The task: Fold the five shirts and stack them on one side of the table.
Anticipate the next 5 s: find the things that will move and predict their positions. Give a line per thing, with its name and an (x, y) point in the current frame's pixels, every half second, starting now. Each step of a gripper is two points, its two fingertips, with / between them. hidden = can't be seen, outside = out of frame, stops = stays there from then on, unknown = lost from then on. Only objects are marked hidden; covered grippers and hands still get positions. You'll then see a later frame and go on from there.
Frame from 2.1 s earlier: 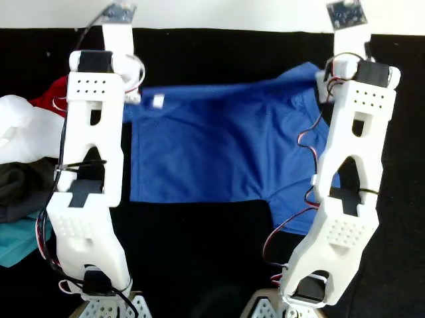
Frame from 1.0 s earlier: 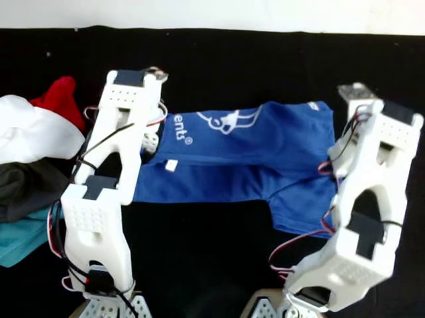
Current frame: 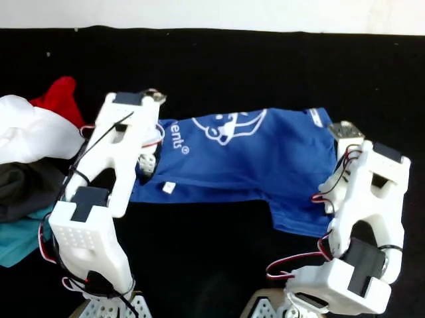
blue printed shirt: (240, 164) (239, 163) (240, 163) (242, 163) (242, 163) (242, 163) (242, 163) (241, 162) (240, 161) (235, 154) (233, 151)
left gripper: (139, 182)/(144, 182) (126, 140)/(142, 143) (133, 127)/(146, 128) (136, 122)/(144, 123) (138, 120)/(146, 122) (139, 150)/(147, 151) (146, 180)/(154, 182) stops
right gripper: (333, 213)/(328, 212) (327, 170)/(314, 167) (315, 134)/(305, 134) (331, 121)/(325, 120) (353, 110)/(346, 108) (343, 154)/(335, 154) (311, 223)/(297, 226) (310, 226)/(301, 229) (312, 225)/(307, 227) (326, 187)/(321, 189) (327, 151)/(322, 152)

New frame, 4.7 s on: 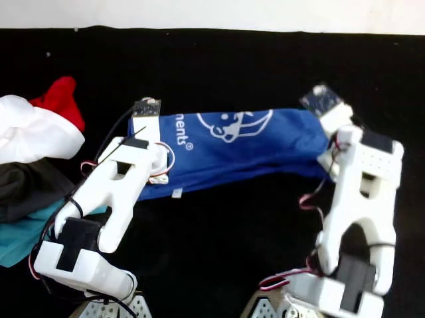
blue printed shirt: (232, 150) (234, 151) (234, 151) (234, 151) (234, 151) (226, 151) (214, 149) (231, 148) (255, 146) (266, 145) (271, 149)
left gripper: (147, 181)/(155, 182) (147, 181)/(155, 182) (145, 175)/(155, 176) (137, 165)/(152, 164) (124, 154)/(147, 150) (121, 152)/(138, 150) (129, 139)/(134, 139) (200, 134)/(205, 136) (262, 138)/(267, 141) (284, 139)/(293, 147) (264, 146)/(277, 155)
right gripper: (331, 167)/(326, 169) (325, 140)/(319, 140) (314, 154)/(303, 155) (309, 157)/(296, 159) (317, 151)/(308, 152) (338, 170)/(330, 170) (350, 202)/(342, 201) (345, 232)/(338, 231) (343, 238)/(336, 237) stops

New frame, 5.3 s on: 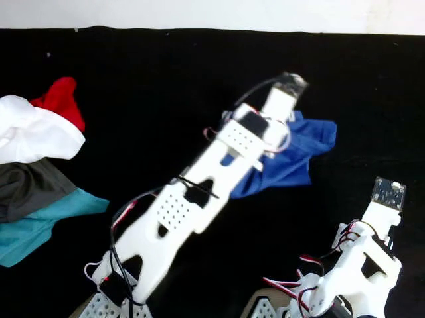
blue printed shirt: (274, 151) (280, 162) (274, 156) (258, 144) (258, 144) (258, 144) (258, 144) (258, 145) (260, 147) (260, 149) (261, 150)
left gripper: (248, 151)/(260, 159) (282, 172)/(288, 179) (232, 137)/(238, 140) (212, 129)/(218, 132) (197, 129)/(203, 131) (158, 128)/(165, 129) (137, 125)/(144, 126) stops
right gripper: (343, 238)/(336, 237) (343, 238)/(336, 237) (343, 238)/(336, 237) (349, 205)/(342, 203) (321, 148)/(313, 146) (273, 133)/(265, 134) (270, 149)/(264, 150) (272, 158)/(266, 159) (277, 165)/(271, 166) (287, 173)/(281, 173) (304, 158)/(297, 158)

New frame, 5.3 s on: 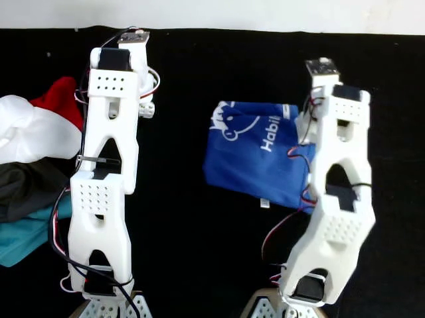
blue printed shirt: (262, 151) (262, 151) (264, 145) (264, 138) (264, 141) (264, 142) (257, 133) (251, 128) stops
left gripper: (135, 128)/(141, 129) (135, 128)/(141, 129) (135, 128)/(141, 129) (138, 126)/(145, 127) (203, 124)/(210, 126) (214, 124)/(220, 126) (201, 119)/(208, 120) (186, 103)/(193, 105) (166, 105)/(172, 106) (153, 102)/(159, 102) (142, 96)/(148, 96)
right gripper: (315, 149)/(306, 148) (310, 145)/(305, 144) (309, 123)/(304, 123) (305, 103)/(299, 103) (302, 110)/(297, 110) (309, 114)/(304, 114) (308, 108)/(303, 108) (296, 101)/(290, 101) (301, 106)/(295, 106) (296, 117)/(288, 117) (287, 129)/(276, 129)

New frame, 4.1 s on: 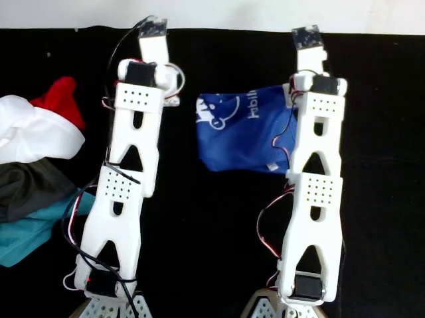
blue printed shirt: (252, 130) (252, 130) (252, 130) (252, 131) (252, 131) (260, 127) (313, 117) (349, 112) (353, 113) stops
left gripper: (161, 107)/(168, 107) (151, 101)/(157, 101) (140, 95)/(146, 95) (129, 89)/(135, 88) (129, 89)/(135, 88) (113, 93)/(120, 91) (85, 108)/(92, 105) (45, 123)/(57, 117) (0, 128)/(16, 113) (0, 142)/(0, 131) (2, 127)/(4, 122)
right gripper: (303, 107)/(297, 107) (294, 119)/(285, 119) (285, 131)/(274, 131) (276, 143)/(262, 143) (276, 142)/(259, 142) (289, 138)/(280, 138) (340, 132)/(335, 131) (375, 129)/(370, 128) (396, 119)/(383, 115) (379, 104)/(361, 100) (365, 133)/(347, 129)

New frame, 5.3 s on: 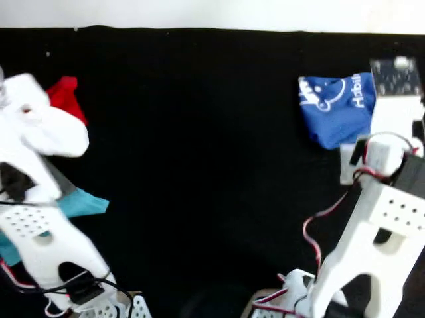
white shirt: (36, 119) (174, 117) (245, 128) (220, 144) (203, 141) (192, 137) (192, 130) (204, 120) (213, 129) (217, 151) (221, 152)
left gripper: (5, 111)/(10, 107) (149, 89)/(155, 90) (223, 90)/(229, 92) (181, 115)/(186, 116) (125, 124)/(130, 123) (101, 127)/(106, 126) (97, 134)/(104, 134) (83, 126)/(98, 121) (102, 138)/(121, 133) (149, 172)/(167, 172) (203, 207)/(219, 213)
right gripper: (361, 173)/(343, 169) (349, 203)/(332, 199) (337, 220)/(320, 217) (299, 213)/(282, 214) (230, 202)/(215, 209) (208, 196)/(199, 202) (239, 168)/(233, 171) (280, 125)/(274, 127) (300, 124)/(294, 125) (311, 151)/(305, 152) (323, 149)/(318, 150)

